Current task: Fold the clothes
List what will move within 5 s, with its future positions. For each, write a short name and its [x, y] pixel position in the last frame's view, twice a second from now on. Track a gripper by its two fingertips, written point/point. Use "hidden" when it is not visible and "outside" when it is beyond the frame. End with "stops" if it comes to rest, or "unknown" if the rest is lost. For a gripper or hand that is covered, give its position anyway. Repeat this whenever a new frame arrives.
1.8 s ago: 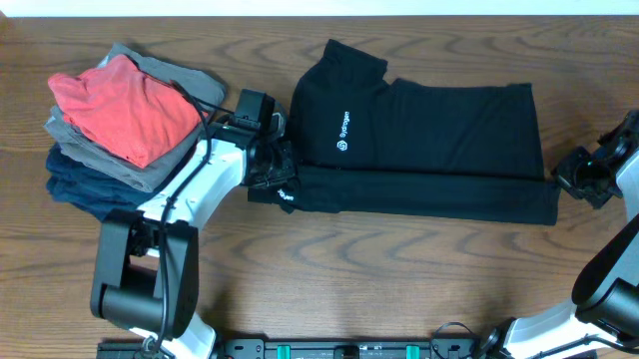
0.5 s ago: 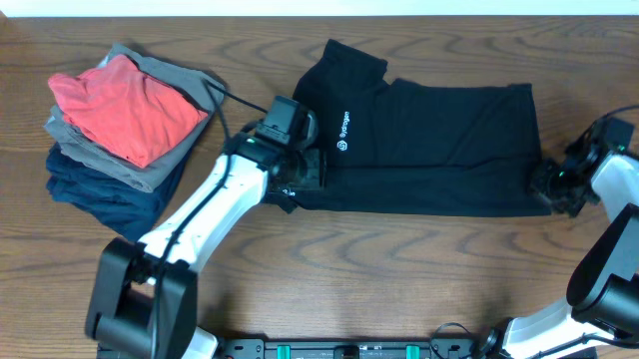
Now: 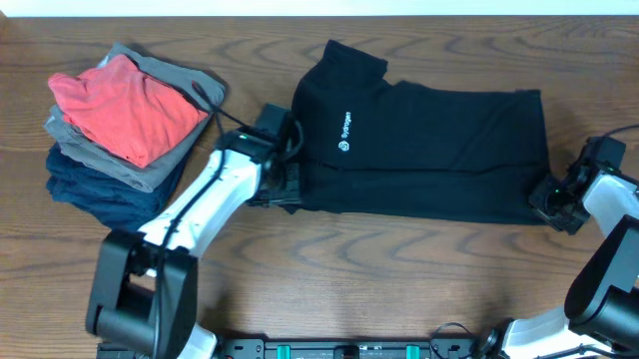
black T-shirt with white logo: [413, 150] [416, 153] [416, 153] [405, 161] [405, 163] [405, 163] [406, 165] [405, 172] [401, 182] stops
robot's left gripper: [270, 196]/[297, 194] [252, 195]/[283, 189] [263, 206]/[268, 205] [233, 212]/[234, 211] [231, 220]/[244, 215] [274, 204]/[294, 202] [290, 205]/[309, 205] [273, 236]/[293, 234] [262, 164]/[309, 162] [274, 118]/[317, 119] [290, 92]/[328, 94]
robot's right gripper: [537, 210]/[547, 218] [543, 213]/[553, 221] [543, 213]/[553, 221] [546, 217]/[555, 225] [547, 218]/[556, 226] [547, 218]/[556, 226] [547, 218]/[556, 226] [549, 237]/[557, 244] [554, 199]/[574, 220] [534, 174]/[559, 194] [529, 175]/[554, 193]

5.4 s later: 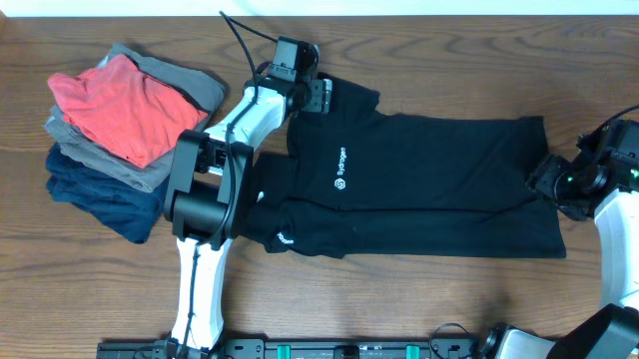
black T-shirt with white logo: [401, 182] [401, 182] [401, 182] [401, 183] [401, 184] [401, 187] [401, 189] [400, 197] [395, 213] stops
robot's left gripper: [298, 91]/[329, 94] [314, 91]/[319, 91] [313, 107]/[314, 107] [312, 94]/[313, 94] [313, 101]/[314, 101] [313, 102]/[314, 102] [311, 105]/[312, 105] [295, 125]/[296, 125] [282, 171]/[283, 171] [279, 193]/[280, 193] [281, 190]/[281, 189]
robot's right gripper: [528, 176]/[554, 194] [528, 176]/[554, 194] [528, 177]/[553, 194] [527, 154]/[552, 168] [532, 109]/[558, 121] [528, 118]/[543, 125] [540, 128]/[540, 128] [559, 150]/[560, 151] [560, 188]/[562, 189] [546, 193]/[566, 202] [516, 199]/[533, 209]

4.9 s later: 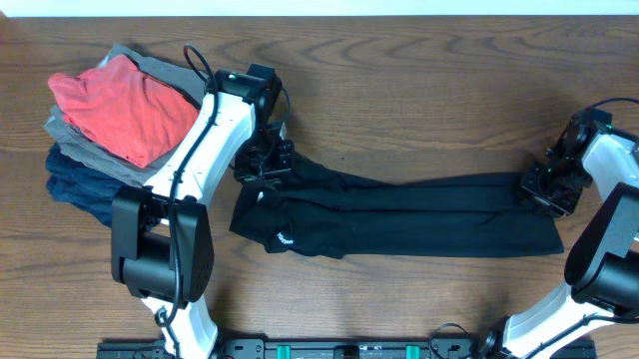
robot's left gripper: [280, 190]/[281, 189] [281, 187]/[282, 187] [281, 188]/[282, 188] [278, 199]/[279, 199] [276, 231]/[280, 231] [264, 209]/[282, 208] [271, 178]/[286, 177] [262, 164]/[274, 162] [239, 171]/[253, 168] [233, 183]/[251, 178] [235, 184]/[253, 178]
robot's right gripper: [518, 200]/[535, 210] [523, 198]/[523, 198] [541, 189]/[541, 189] [552, 198]/[552, 198] [552, 206]/[554, 207] [555, 211]/[569, 219] [552, 210]/[569, 219] [550, 211]/[569, 220] [540, 201]/[576, 215] [532, 210]/[561, 217] [521, 220]/[552, 228]

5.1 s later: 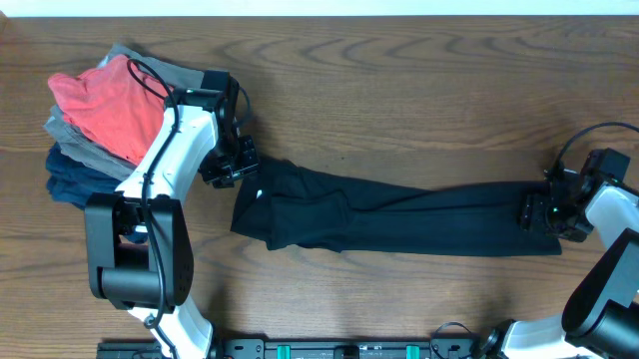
robot's right gripper: [521, 220]/[553, 228] [526, 215]/[558, 222] [533, 214]/[534, 214] [570, 204]/[570, 204] [515, 186]/[515, 186] [454, 195]/[454, 195] [420, 204]/[442, 200] [438, 204]/[462, 202] [436, 228]/[442, 227] [395, 219]/[407, 219] [409, 193]/[425, 193]

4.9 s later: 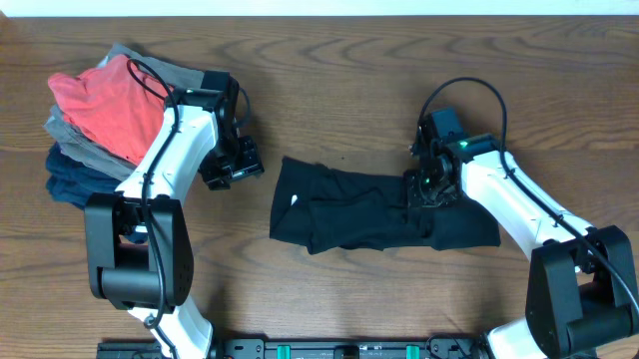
black T-shirt with white logo: [380, 209] [380, 209] [380, 209] [379, 207] [378, 205] [378, 205] [378, 205] [383, 207] [365, 206] [324, 199] [339, 195]
robot's left gripper: [231, 186]/[257, 177] [230, 186]/[258, 177] [231, 194]/[260, 184] [231, 194]/[260, 184] [230, 195]/[262, 184] [255, 197]/[289, 190] [280, 199]/[317, 197] [293, 209]/[329, 212] [300, 218]/[301, 218] [232, 186]/[233, 186] [309, 164]/[310, 164]
robot's right gripper: [407, 199]/[423, 199] [419, 193]/[435, 194] [414, 195]/[428, 196] [416, 185]/[416, 185] [408, 194]/[427, 196] [406, 188]/[432, 188] [420, 179]/[449, 181] [420, 180]/[449, 182] [423, 182]/[452, 184] [473, 184]/[503, 192] [473, 195]/[503, 203]

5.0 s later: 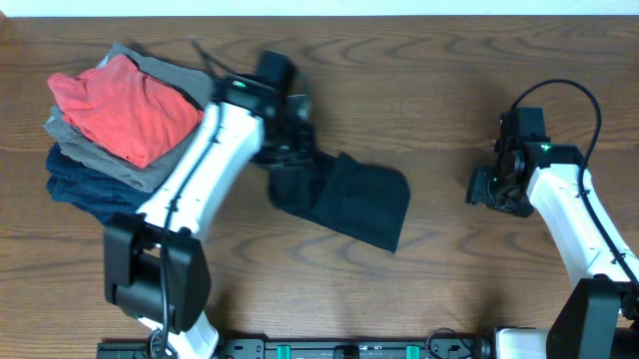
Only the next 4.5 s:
black T-shirt with white logo: [339, 195] [365, 202] [365, 203] [365, 202] [364, 200] [365, 201] [366, 202] [368, 203] [376, 205] [374, 208]
robot's left gripper: [309, 164]/[310, 164] [379, 187]/[383, 188] [385, 200]/[394, 203] [306, 136]/[327, 137] [237, 137]/[261, 132] [237, 137]/[262, 132] [236, 138]/[265, 132] [277, 155]/[305, 153] [315, 187]/[341, 190] [310, 203]/[336, 206]
robot's right gripper: [473, 195]/[503, 203] [466, 199]/[496, 207] [464, 199]/[495, 206] [413, 182]/[437, 181] [351, 202]/[373, 189] [401, 230]/[405, 230] [402, 227]/[424, 231] [386, 183]/[417, 184] [420, 213]/[420, 213] [437, 215]/[455, 220]

